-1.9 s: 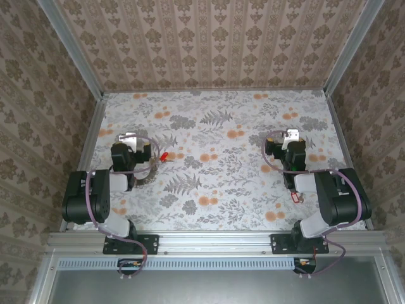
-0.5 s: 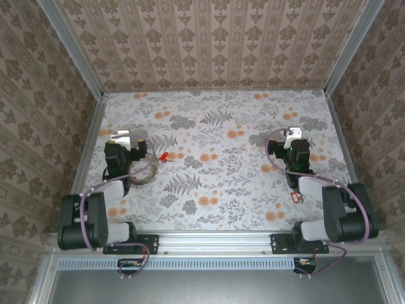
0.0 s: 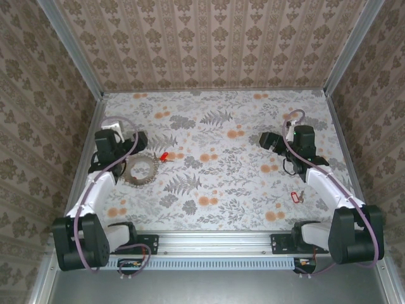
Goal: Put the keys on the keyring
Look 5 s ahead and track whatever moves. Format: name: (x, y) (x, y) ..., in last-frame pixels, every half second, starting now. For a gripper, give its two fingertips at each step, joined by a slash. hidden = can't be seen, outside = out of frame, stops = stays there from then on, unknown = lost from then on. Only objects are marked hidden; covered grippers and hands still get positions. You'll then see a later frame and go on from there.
metal keyring disc with tagged keys: (140, 170) (140, 170) (140, 170) (143, 170) (172, 172) (203, 172) (204, 172) (204, 172) (205, 170) (206, 167) (208, 163)
robot's left gripper: (122, 142)/(142, 135) (145, 158)/(163, 152) (146, 168)/(163, 161) (154, 173)/(172, 167) (184, 173)/(200, 169) (209, 171)/(225, 169) (179, 164)/(192, 159) (183, 169)/(193, 165) (189, 172)/(198, 168) (191, 171)/(199, 168) (184, 168)/(197, 163)
robot's right gripper: (263, 136)/(282, 142) (253, 142)/(269, 148) (245, 149)/(261, 155) (242, 152)/(258, 158) (243, 158)/(259, 164) (249, 160)/(264, 166) (227, 165)/(235, 168) (218, 164)/(225, 167) (217, 166)/(223, 168) (213, 164)/(217, 166) (217, 160)/(219, 161)

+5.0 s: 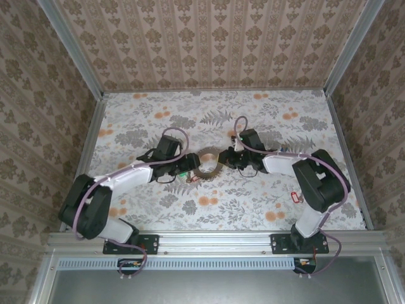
metal keyring disc with tagged keys: (208, 163) (214, 142) (219, 132) (220, 131) (214, 122) (214, 113) (216, 117) (216, 120) stops
robot's left gripper: (184, 168)/(197, 163) (187, 161)/(198, 153) (204, 147)/(210, 140) (211, 136)/(212, 131) (211, 129)/(211, 128) (203, 110)/(204, 110) (208, 115)/(209, 115) stops
robot's right gripper: (217, 160)/(219, 161) (226, 143)/(226, 144) (230, 135)/(231, 136) (231, 134)/(231, 135) (233, 131)/(236, 135) (254, 138)/(263, 139) (251, 146)/(258, 140) (238, 154)/(242, 148) (232, 154)/(233, 152) (226, 155)/(228, 152) (223, 153)/(225, 149)

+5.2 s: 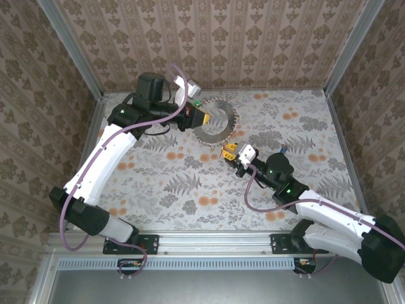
robot's right gripper: (223, 151)/(226, 147) (223, 148)/(225, 144) (223, 147)/(225, 143) (223, 146)/(226, 142) (223, 146)/(227, 142) (223, 146)/(227, 142) (224, 147)/(228, 142) (225, 146)/(228, 143) (225, 145)/(229, 141) (224, 145)/(228, 141) (227, 140)/(228, 139)

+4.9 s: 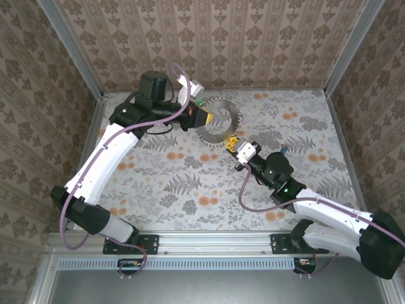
robot's left gripper: (211, 116)/(212, 117) (209, 115)/(211, 116) (207, 122)/(208, 122) (208, 124)/(209, 124) (207, 123)/(207, 123) (207, 123)/(207, 123) (209, 123)/(209, 123) (207, 123)/(208, 123) (206, 122)/(207, 121) (206, 123)/(208, 121) (207, 125)/(207, 125)
robot's right gripper: (227, 140)/(228, 139) (230, 138)/(231, 137) (234, 141)/(234, 141) (235, 139)/(235, 139) (235, 136)/(236, 136) (234, 139)/(234, 138) (235, 140)/(235, 139) (235, 139)/(235, 138) (235, 135)/(235, 135) stops

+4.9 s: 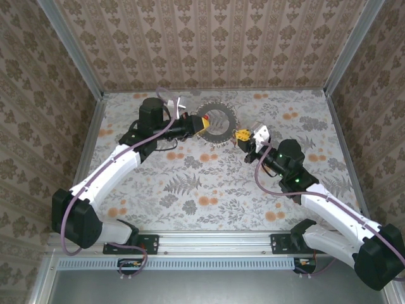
metal keyring disc with tagged keys: (216, 123) (218, 128) (222, 146) (228, 168) (227, 174) (223, 177) (222, 180) (221, 182) stops
robot's left gripper: (207, 125)/(208, 124) (206, 127)/(208, 124) (204, 150)/(210, 145) (191, 164)/(203, 159) (187, 149)/(197, 153) (206, 150)/(210, 159) (217, 160)/(218, 167) (218, 164)/(219, 172) (220, 167)/(221, 175) (222, 167)/(223, 171) (223, 168)/(223, 172)
robot's right gripper: (236, 133)/(237, 133) (238, 132)/(238, 132) (235, 140)/(235, 139) (235, 150)/(235, 150) (229, 160)/(229, 160) (224, 165)/(224, 165) (223, 165)/(223, 165) (225, 170)/(225, 170) stops

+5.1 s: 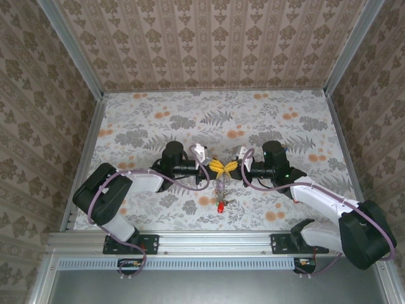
robot's right gripper: (224, 170)/(224, 169) (226, 171)/(227, 167) (232, 168)/(234, 162) (225, 172)/(225, 166) (222, 171)/(222, 167) (222, 169)/(222, 169) (221, 169)/(222, 168) (221, 168)/(221, 167) (224, 166)/(226, 161) (277, 143)/(283, 143) (285, 144)/(292, 147)

